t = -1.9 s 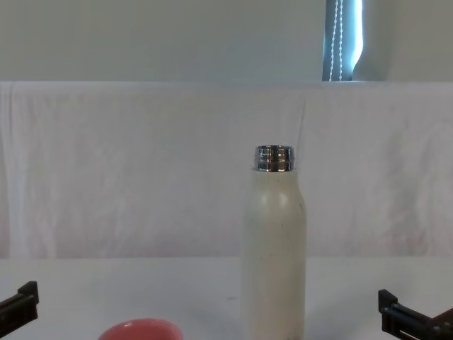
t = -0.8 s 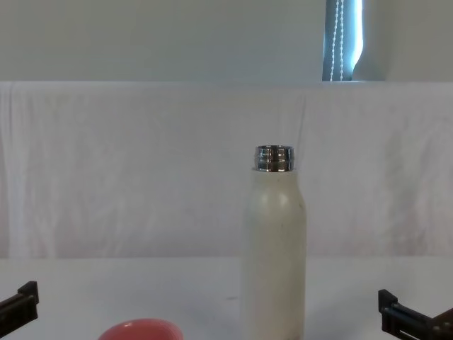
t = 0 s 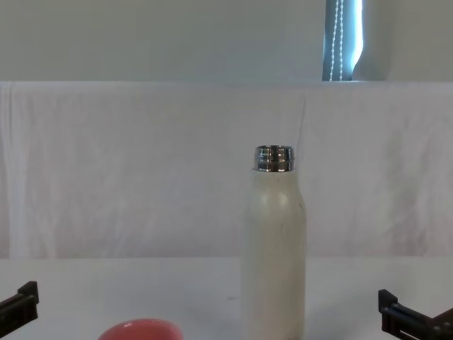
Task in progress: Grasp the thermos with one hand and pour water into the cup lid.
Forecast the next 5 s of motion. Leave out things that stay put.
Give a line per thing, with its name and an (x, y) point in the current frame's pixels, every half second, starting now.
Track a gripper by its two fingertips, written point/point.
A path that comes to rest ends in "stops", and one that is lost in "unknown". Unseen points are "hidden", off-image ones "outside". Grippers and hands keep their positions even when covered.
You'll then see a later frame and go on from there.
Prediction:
cream thermos bottle: (274, 258) (274, 258) (274, 258) (274, 258) (274, 258) (274, 258) (274, 258) (277, 256) (270, 256) (270, 256) (271, 248)
robot's right gripper: (381, 285)/outside (341, 275)/(410, 263) (312, 271)/(379, 258) (288, 261)/(352, 248) (270, 255)/(333, 243) (255, 250)/(316, 240) (249, 249)/(309, 239) (248, 248)/(307, 239) (237, 244)/(295, 235) (233, 251)/(291, 242) (235, 247)/(290, 240)

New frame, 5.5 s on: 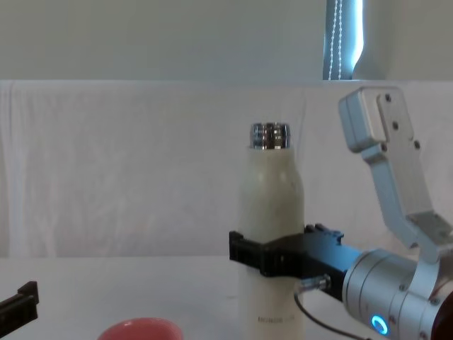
cream thermos bottle: (271, 239) (281, 233) (288, 229) (288, 228) (288, 227) (280, 228) (269, 228) (258, 231) (249, 237) (246, 248) (245, 258)
robot's right gripper: (234, 228)/(290, 220) (242, 218)/(299, 208) (249, 219)/(305, 209) (249, 219)/(306, 209) (248, 218)/(305, 208) (241, 227)/(298, 202) (234, 237)/(286, 196) (225, 255)/(271, 200) (220, 266)/(259, 204) (224, 282)/(251, 215) (229, 293)/(248, 224)

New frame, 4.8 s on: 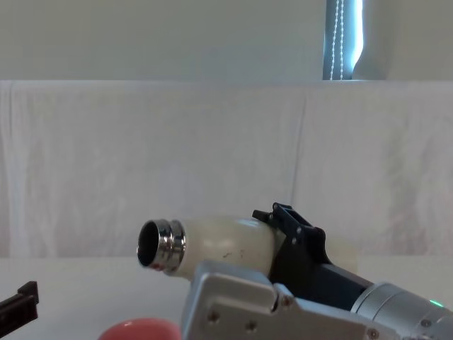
cream thermos bottle: (245, 255) (245, 263) (243, 269) (243, 271) (251, 268) (257, 263) (260, 259) stops
robot's right gripper: (228, 288)/(249, 219) (231, 296)/(247, 227) (232, 302)/(242, 232) (234, 305)/(239, 235) (241, 305)/(244, 235) (250, 295)/(252, 226) (252, 293)/(253, 224) stops

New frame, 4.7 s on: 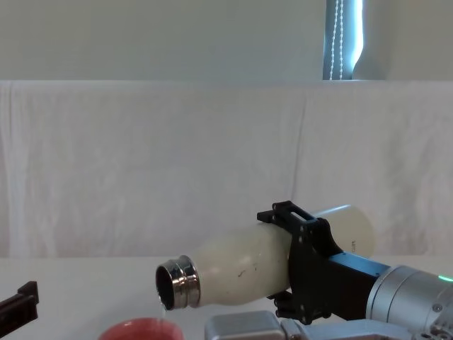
cream thermos bottle: (263, 258) (262, 255) (266, 243) (272, 233) (287, 217) (300, 222) (314, 227) (316, 232) (314, 234) (314, 234) (302, 233)
robot's right gripper: (255, 292)/(255, 224) (255, 290)/(253, 221) (252, 277)/(264, 207) (247, 261)/(277, 193) (254, 241)/(296, 183) (262, 235)/(311, 189) (275, 233)/(329, 202) (273, 227)/(328, 211) (272, 224)/(326, 214) (272, 225)/(326, 214) (263, 224)/(317, 212)

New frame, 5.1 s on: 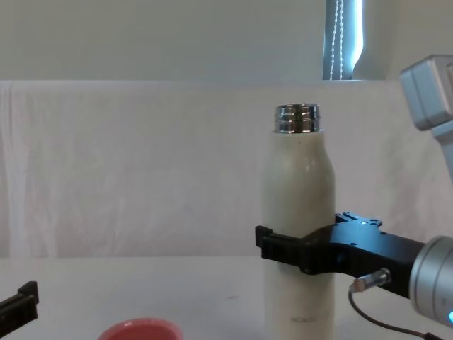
cream thermos bottle: (299, 232) (285, 242) (280, 252) (277, 257) (277, 261) (276, 259) (268, 256) (265, 259) stops
robot's right gripper: (259, 224)/(313, 211) (247, 234)/(300, 222) (243, 244)/(296, 233) (239, 249)/(292, 238) (239, 254)/(293, 243) (238, 251)/(291, 241) (230, 248)/(283, 238) (228, 253)/(281, 243) (229, 253)/(284, 243) (232, 254)/(287, 245) (242, 259)/(298, 250)

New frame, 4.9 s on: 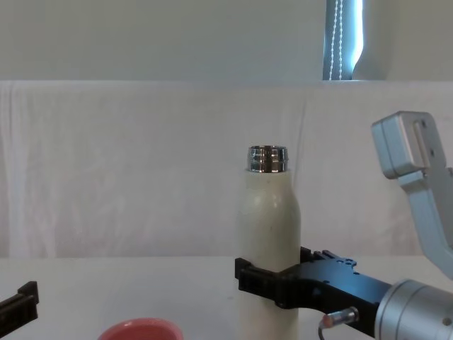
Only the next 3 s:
robot's right gripper: (239, 256)/(295, 248) (258, 257)/(316, 249) (288, 268)/(350, 256) (318, 290)/(385, 273) (335, 310)/(403, 290) (343, 302)/(412, 283) (342, 302)/(410, 283)

